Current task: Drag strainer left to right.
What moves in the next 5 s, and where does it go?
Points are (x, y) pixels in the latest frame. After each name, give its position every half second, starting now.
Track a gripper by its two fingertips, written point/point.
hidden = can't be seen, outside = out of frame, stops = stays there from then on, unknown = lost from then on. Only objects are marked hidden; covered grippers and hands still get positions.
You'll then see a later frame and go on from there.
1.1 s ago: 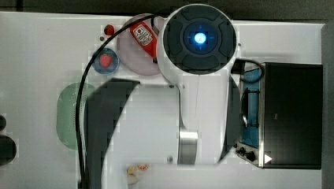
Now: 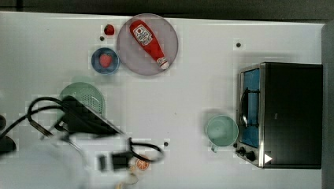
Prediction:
green oval strainer: (81, 116) (81, 116) (81, 116) (81, 116) (82, 116) (85, 116) (94, 116) (109, 117) (127, 116) (145, 114) (165, 113)
gripper: (121, 144)/(90, 119) (77, 137)/(59, 117) (76, 134)/(68, 111) (85, 132)/(82, 110) (96, 129)/(96, 108) (100, 122)/(100, 102) (114, 125)/(114, 104) (123, 125)/(124, 104) (147, 121)/(149, 100) (161, 121)/(162, 100) (182, 121)/(183, 100)

